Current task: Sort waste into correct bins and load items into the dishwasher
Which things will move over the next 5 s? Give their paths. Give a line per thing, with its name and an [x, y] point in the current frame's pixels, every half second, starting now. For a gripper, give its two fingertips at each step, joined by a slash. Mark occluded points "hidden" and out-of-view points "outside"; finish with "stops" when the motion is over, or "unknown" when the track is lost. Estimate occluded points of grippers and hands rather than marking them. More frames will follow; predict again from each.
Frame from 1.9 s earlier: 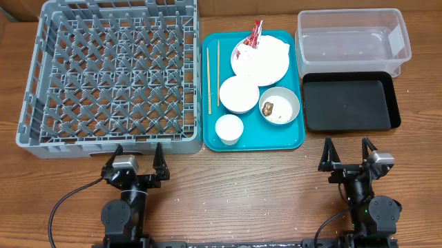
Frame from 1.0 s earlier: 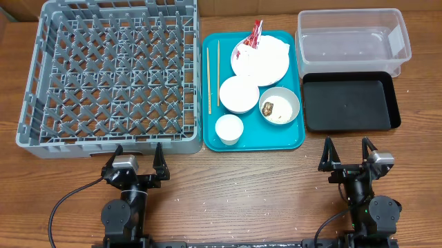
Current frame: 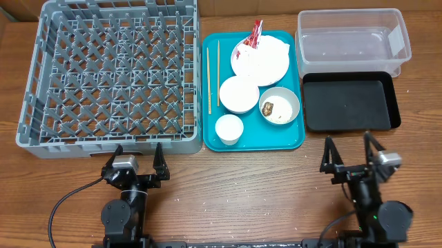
red wrapper: [253, 37] [253, 37] [253, 37] [253, 37] hidden [253, 36] hidden hidden [347, 40] hidden [347, 40]
crumpled white napkin: [263, 59] [263, 59] [263, 59] [263, 59] [263, 59] [266, 59] [296, 53] [334, 47] [332, 52] hidden [331, 51]
robot's right gripper: [329, 136]/[366, 132] [321, 76]/[356, 72] [245, 43]/[273, 40] [233, 45]/[263, 42] [239, 55]/[267, 56] [257, 59]/[257, 59] [297, 23]/[297, 23] [347, 33]/[347, 34] [334, 18]/[350, 45] [278, 65]/[312, 78] [262, 108]/[283, 105]

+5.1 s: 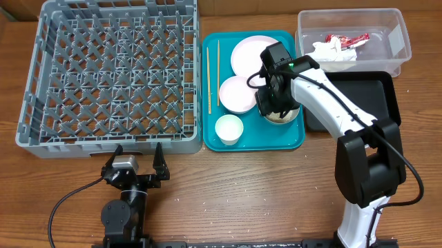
grey-white bowl: [279, 105] [279, 106] [283, 113] [297, 105] [327, 81] [326, 84] [344, 76] [344, 75] [345, 72] stops
white rice: [279, 110] [279, 110] [283, 117] [299, 109] [334, 87] [336, 112] [340, 107] stops
brown food scrap: hidden hidden hidden hidden [332, 79] [338, 105] [346, 110] stops
robot's right gripper: [262, 111]/[280, 107] [261, 121]/[271, 117] [265, 121]/[266, 121] [267, 108]/[267, 108] [323, 73]/[323, 73] [331, 80]/[331, 80] [352, 70]/[352, 70] [355, 64]/[355, 64] [357, 61]/[357, 61] [356, 64]/[356, 64] [359, 62]/[359, 62]

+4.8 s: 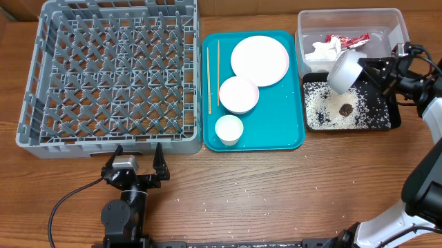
grey-white bowl: [346, 72] [346, 72] [349, 71] [313, 74] [283, 92] [282, 116] [282, 120] stops
white cup: [229, 130] [229, 130] [229, 130] [229, 130] [229, 130] [229, 130] [229, 130] [229, 130] [229, 130] [248, 103] [257, 86]
robot's left gripper: [122, 147]/[158, 144] [122, 147]/[158, 144] [122, 147]/[158, 144] [122, 147]/[158, 144] [122, 147]/[158, 144] [122, 147]/[158, 144] [122, 147]/[158, 144] [122, 147]/[158, 144] [122, 147]/[158, 144] [111, 148]/[149, 144] [194, 115]/[200, 100]
robot's right gripper: [357, 62]/[357, 62] [359, 61]/[359, 61] [363, 61]/[363, 61] [311, 64]/[311, 64] [285, 90]/[285, 90] [272, 104]/[272, 104] [262, 117]/[270, 117] [240, 103]/[257, 105] [239, 126]/[248, 127] [246, 133]/[246, 133] [267, 88]/[268, 88]

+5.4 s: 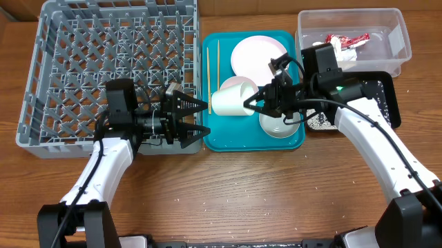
white cup: [233, 100] [225, 100] [217, 100] [209, 101] [172, 50] [144, 18] [155, 54] [165, 90] [174, 118] stops
robot's left gripper: [210, 130]/[207, 106] [213, 124]/[210, 109] [212, 122]/[210, 111] [207, 106]/[205, 103] [150, 43]/[147, 38] [138, 24]/[135, 10] [157, 93]/[175, 86] [157, 116]/[176, 113] [159, 121]/[187, 117] [171, 76]/[209, 76] [257, 106]/[279, 108]
robot's right gripper: [246, 105]/[246, 105] [230, 114]/[230, 114] [220, 117]/[221, 117] [225, 108]/[232, 114] [254, 105]/[265, 112] [254, 108]/[269, 117] [257, 116]/[279, 125] [260, 120]/[283, 129] [261, 120]/[284, 130] [275, 99]/[305, 106] [323, 105]/[353, 119]

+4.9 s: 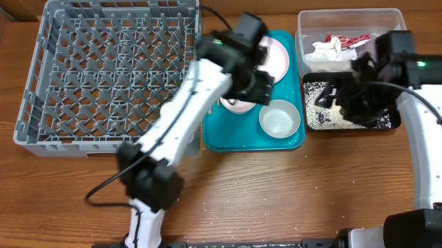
grey-white bowl: [280, 119] [280, 119] [279, 120] [251, 106] [182, 66] [131, 39] [148, 60] [154, 55] [165, 64] [178, 77] [179, 78]
robot's left gripper: [245, 96]/[270, 99] [257, 117]/[272, 118] [257, 118]/[263, 119] [253, 121]/[253, 121] [162, 37]/[162, 37] [120, 49]/[120, 49] [145, 61]/[145, 61] [144, 54]/[144, 54] [160, 62]/[162, 62] [182, 74]/[208, 81] [215, 74]/[236, 81]
robot's right gripper: [316, 104]/[343, 117] [326, 105]/[359, 121] [326, 104]/[359, 119] stops

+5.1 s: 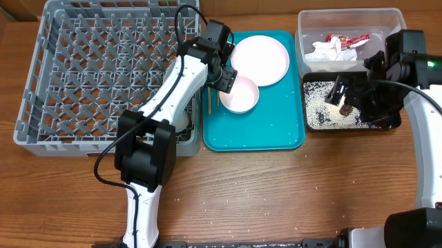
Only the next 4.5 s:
small pink bowl: [239, 94] [239, 94] [218, 31] [166, 23] [164, 35] [174, 44] [178, 45] stops
pale pink plate: [260, 61] [260, 61] [260, 61] [260, 61] [260, 61] [260, 61] [260, 61] [260, 61] [262, 63] [269, 74]
robot's left gripper: [210, 76]/[230, 84] [217, 91]/[224, 94] [203, 33]/[203, 33] [144, 18]/[144, 18] [160, 29]/[160, 29] [176, 22]/[188, 31] [209, 26]/[231, 38] [236, 77]/[256, 72] [238, 82]/[249, 78] [242, 80]/[242, 80]

